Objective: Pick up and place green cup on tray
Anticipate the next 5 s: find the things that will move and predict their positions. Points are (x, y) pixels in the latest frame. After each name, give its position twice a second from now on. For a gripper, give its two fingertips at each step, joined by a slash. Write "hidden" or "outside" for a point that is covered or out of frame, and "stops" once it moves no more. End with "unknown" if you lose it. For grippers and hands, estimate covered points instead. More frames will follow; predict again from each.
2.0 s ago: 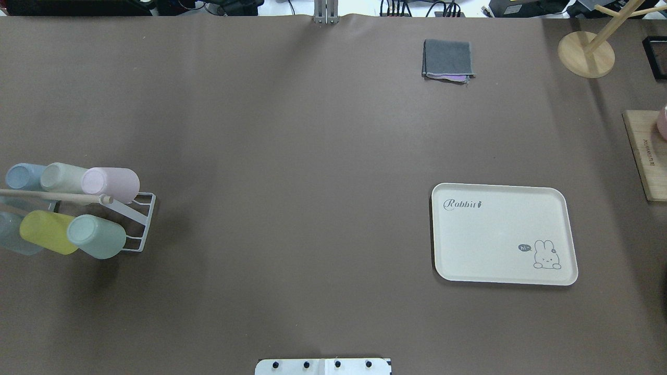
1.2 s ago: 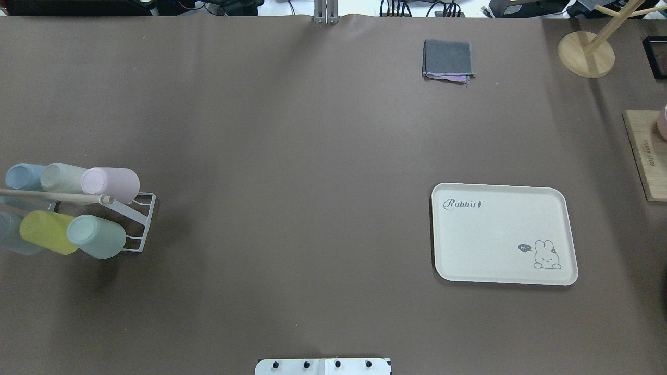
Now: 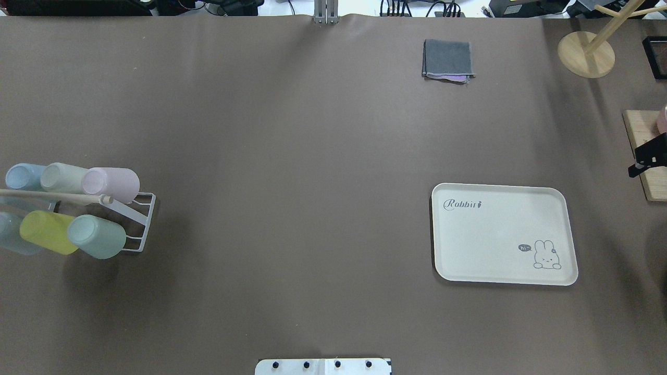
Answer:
robot's left gripper: outside outside outside outside outside outside/(39, 158) (17, 174)/(67, 169) (7, 182)/(58, 175) (17, 192)/(68, 186) (68, 208)/(119, 202) (120, 221)/(173, 219)
robot's right gripper: (631, 175)/outside (596, 193)/(637, 199) (580, 199)/(621, 204) (559, 209)/(598, 214) (547, 218)/(581, 221) (551, 223)/(578, 226) (558, 229)/(578, 231) (561, 232)/(580, 235) (562, 233)/(578, 235) (564, 233)/(575, 235) (567, 233)/(571, 234)

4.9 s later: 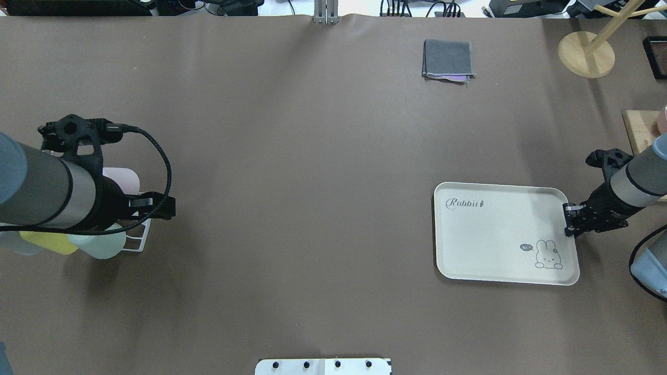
white rabbit tray: (507, 233) (502, 226) (498, 224) (497, 226) (479, 219) (446, 205) (413, 190) (368, 190) (323, 197) (290, 218) (287, 240)
robot's left gripper: (112, 218)/(165, 214) (131, 229)/(183, 237) (129, 245)/(174, 269) (125, 248)/(158, 285) (125, 244)/(138, 289) (123, 251)/(115, 297) (139, 253)/(116, 293) (133, 254)/(100, 290) (120, 252)/(83, 286) (122, 245)/(84, 276) (130, 230)/(90, 258)
robot's right gripper: (566, 233)/(571, 234) (566, 233)/(569, 233) (564, 231)/(567, 232) (564, 228)/(567, 229) (572, 222)/(574, 223) (558, 206)/(560, 207) (493, 186)/(495, 187) (431, 185)/(433, 186) (392, 195)/(394, 195) (359, 211)/(361, 211) (352, 234)/(355, 234)

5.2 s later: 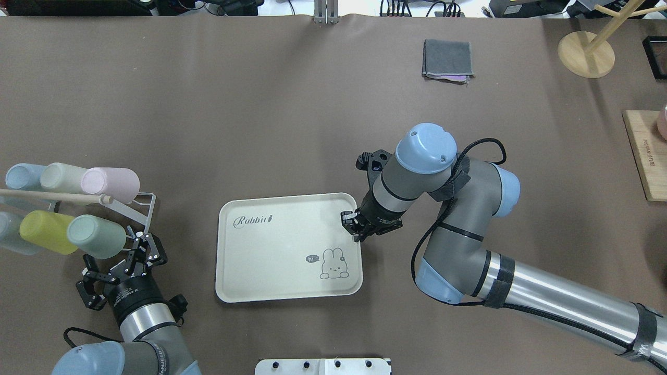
green cup: (97, 236) (97, 236) (97, 236) (97, 236) (97, 236) (97, 233) (95, 229) (93, 227) (89, 226) (86, 224) (81, 223)
robot's left gripper: (129, 228)/(89, 255) (118, 229)/(78, 255) (116, 227)/(76, 253) (113, 223)/(74, 248) (122, 225)/(83, 249) (127, 225)/(89, 247) (124, 220)/(86, 242) (121, 218)/(86, 239) (118, 217)/(83, 237) (115, 215)/(80, 237) (110, 214)/(74, 236)
robot's right gripper: (356, 238)/(358, 238) (361, 241)/(363, 241) (362, 240)/(364, 240) (352, 227)/(381, 232) (383, 180)/(420, 188) (430, 149)/(465, 155) (465, 127)/(500, 135) (538, 125)/(575, 128) (624, 126)/(663, 124) outside outside

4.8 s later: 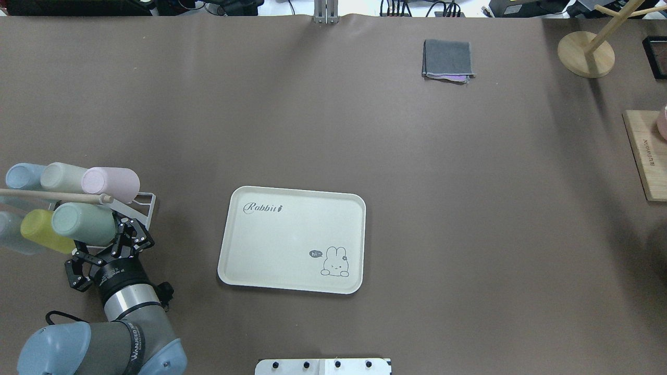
green cup: (84, 224) (78, 223) (71, 222) (65, 221) (68, 220) (70, 214) (79, 211) (87, 205) (79, 195) (82, 186) (106, 184)
robot's left gripper: (112, 214)/(77, 236) (108, 214)/(72, 237) (102, 213)/(64, 236) (99, 213)/(61, 236) (104, 212)/(68, 236) (105, 207)/(69, 230) (111, 200)/(78, 225) (128, 195)/(102, 221) (110, 180)/(83, 207) (116, 172)/(94, 200) (139, 170)/(123, 198)

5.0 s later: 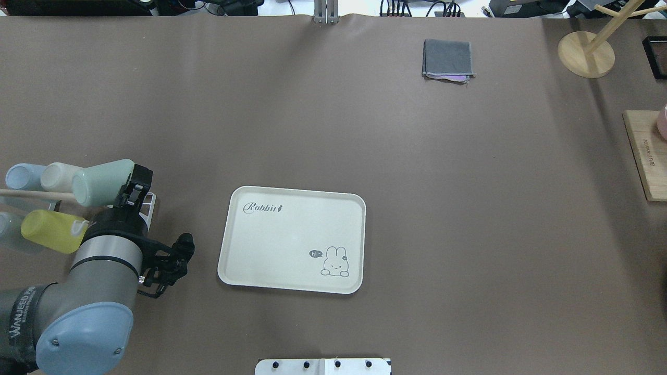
green cup: (107, 183) (140, 182) (167, 181) (190, 188) (220, 200) (238, 208) (250, 212) (262, 215) (273, 217) stops
robot's left gripper: (141, 170)/(126, 198) (169, 167)/(159, 195) (194, 166)/(191, 193) (215, 173)/(217, 200) (237, 183)/(244, 211) (242, 190)/(255, 217) (250, 197)/(266, 223) (264, 199)/(282, 224) (273, 200)/(290, 223) (277, 197)/(295, 219) (271, 196)/(290, 218)

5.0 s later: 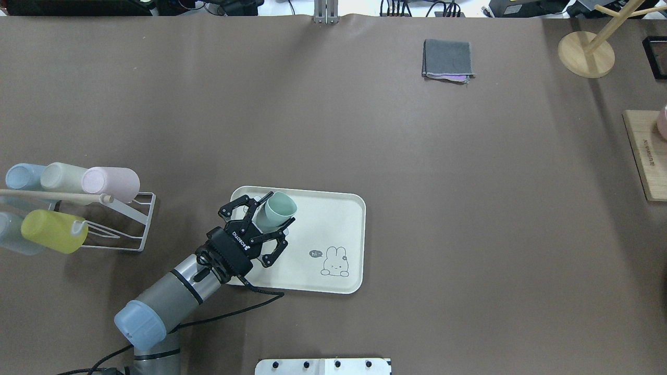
green cup: (274, 214) (272, 214) (270, 214) (267, 211) (262, 203) (261, 193) (266, 191) (280, 188) (295, 191) (300, 196) (303, 200)
robot's left gripper: (270, 197)/(289, 219) (266, 198)/(286, 220) (265, 197)/(286, 221) (264, 195)/(285, 218) (258, 185)/(279, 208) (255, 174)/(277, 198) (260, 173)/(281, 197) (274, 169)/(296, 194) (291, 172)/(314, 197) (296, 179)/(320, 205) (296, 181)/(320, 208)

